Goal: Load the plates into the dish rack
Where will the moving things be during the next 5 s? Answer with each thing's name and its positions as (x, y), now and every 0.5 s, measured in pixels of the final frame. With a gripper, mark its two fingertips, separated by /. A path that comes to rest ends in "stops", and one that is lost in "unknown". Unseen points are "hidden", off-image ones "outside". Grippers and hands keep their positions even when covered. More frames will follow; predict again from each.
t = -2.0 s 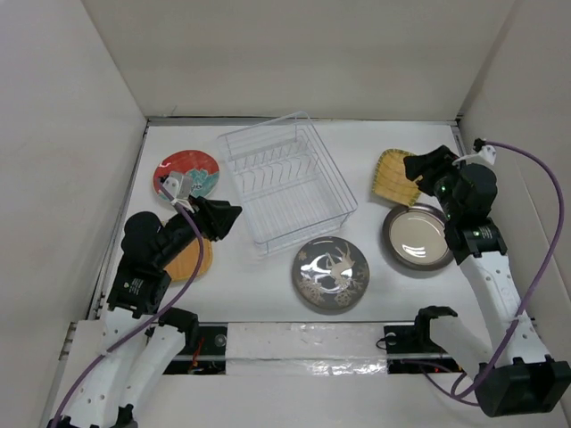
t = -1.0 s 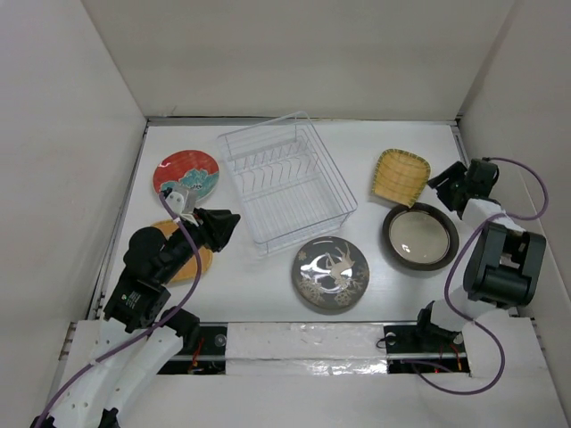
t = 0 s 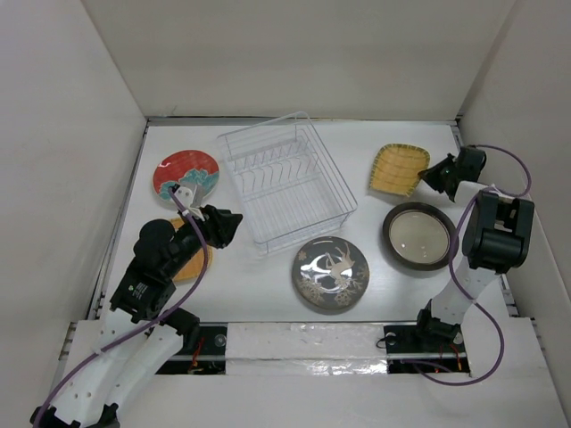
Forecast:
yellow woven bamboo plate: (399, 169) (366, 103) (321, 114) (313, 132) (305, 147) stops
cream plate with dark metallic rim: (420, 236) (420, 236) (420, 236) (420, 236) (420, 236) (420, 236) (420, 236) (420, 236) (415, 227) (409, 216) (430, 194)
robot's right gripper: (420, 173)/(420, 173) (388, 87)/(388, 87) (333, 101)/(333, 101) (326, 118)/(326, 118) (314, 131)/(314, 131) (302, 140)/(320, 133) (443, 182)/(448, 188) (451, 236)/(461, 258) (426, 241)/(433, 262) (422, 239)/(422, 241) (448, 213)/(448, 214)

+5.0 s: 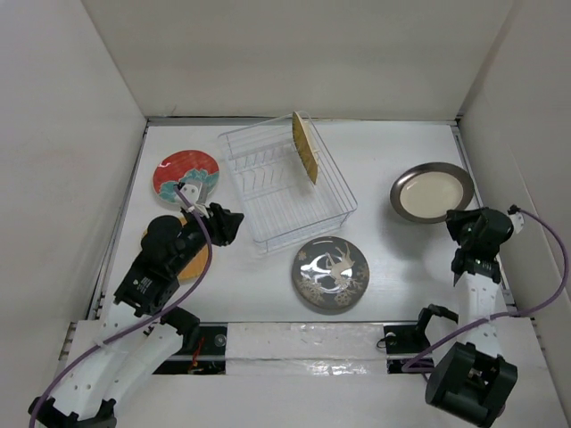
cream plate with dark metallic rim: (432, 193) (368, 130) (282, 111) hidden hidden (288, 147) stops
grey plate with deer pattern: (330, 273) (330, 273) (330, 273) (330, 273) (330, 273) (330, 273) (330, 273) (330, 273) (330, 273) (327, 276) (320, 282)
robot's left gripper: (231, 210)/(242, 213) (225, 208)/(237, 210) (215, 205)/(227, 207) (215, 205)/(226, 206) (215, 205)/(227, 206) (215, 205)/(227, 207) (214, 205)/(228, 207) (221, 206)/(223, 206) (217, 205)/(224, 206) (214, 201)/(220, 202) (209, 197)/(216, 198)
robot's right gripper: (448, 210)/(449, 210) (397, 139)/(398, 139) (304, 89)/(305, 89) (298, 98)/(299, 98) (295, 113)/(295, 113) (294, 128)/(294, 128) (289, 118)/(314, 118) (361, 194)/(361, 194) (359, 269)/(374, 276) (350, 275)/(355, 279) (348, 283)/(349, 283)

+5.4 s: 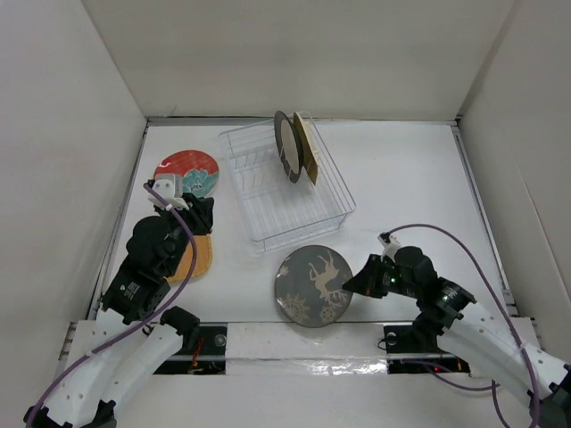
grey plate with deer pattern: (314, 286) (281, 237) (269, 142) (283, 134) hidden (280, 143) (282, 148) stops
robot's left gripper: (205, 197)/(212, 197) (199, 198)/(206, 198) (195, 203)/(202, 202) (197, 203)/(205, 203) (199, 203)/(206, 203) (199, 203)/(206, 203) (199, 203)/(206, 203) (201, 203)/(208, 203) (185, 199)/(189, 198) (165, 193)/(170, 192) (158, 203)/(164, 202)
robot's right gripper: (342, 287)/(342, 287) (317, 240)/(317, 240) (293, 130)/(293, 130) (296, 120)/(296, 120) (289, 121)/(289, 121) (280, 115)/(280, 115) (278, 136)/(278, 136) (268, 137)/(290, 132) (240, 185)/(240, 185) (197, 268)/(214, 267) (194, 268)/(208, 272)

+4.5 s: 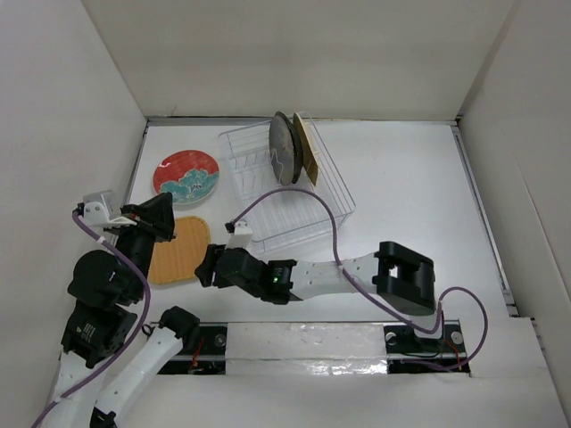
orange square wooden plate: (178, 250) (178, 250) (174, 253) (171, 258) (190, 223) (245, 144) (264, 129) (267, 141) (267, 154) stops
robot's left gripper: (165, 192)/(169, 191) (158, 203)/(164, 202) (146, 205)/(152, 204) (143, 205)/(150, 204) (142, 201)/(149, 200) (170, 197)/(177, 196) (189, 196)/(197, 195) (196, 194)/(203, 193) (201, 192)/(214, 188) (209, 191)/(220, 183) (166, 208)/(170, 201)
robot's right gripper: (197, 267)/(213, 265) (194, 268)/(209, 272) (200, 264)/(203, 265) (200, 266)/(201, 266) (211, 221)/(212, 221) (266, 142)/(267, 142) (276, 105)/(277, 105) (277, 124)/(278, 123) (269, 150)/(276, 149) (268, 147)/(295, 145) (305, 178)/(312, 177)

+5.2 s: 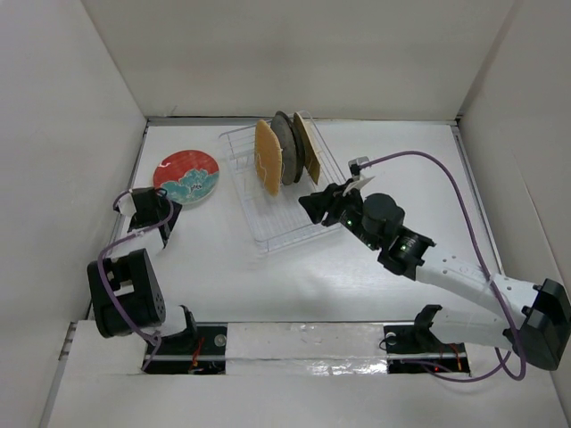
red plate with teal flower: (186, 177) (186, 177) (189, 174) (181, 183) (175, 164) (208, 157) (221, 159) (240, 160) (255, 130) (253, 149) hidden
robot's left gripper: (168, 222)/(175, 206) (177, 208)/(182, 194) (180, 191)/(181, 189) (164, 203)/(165, 201) (153, 179)/(155, 177) (180, 176)/(182, 174) (193, 180)/(194, 178) (174, 188)/(191, 177) (169, 194)/(199, 184) (172, 198)/(202, 189) (173, 198)/(203, 189)
robot's right gripper: (300, 196)/(310, 193) (298, 204)/(308, 200) (298, 204)/(309, 200) (278, 194)/(298, 184) (240, 175)/(261, 167) (238, 166)/(260, 162) (247, 168)/(251, 167) (261, 170)/(261, 170) (281, 125)/(282, 125) (268, 146)/(269, 146) (252, 154)/(264, 151)

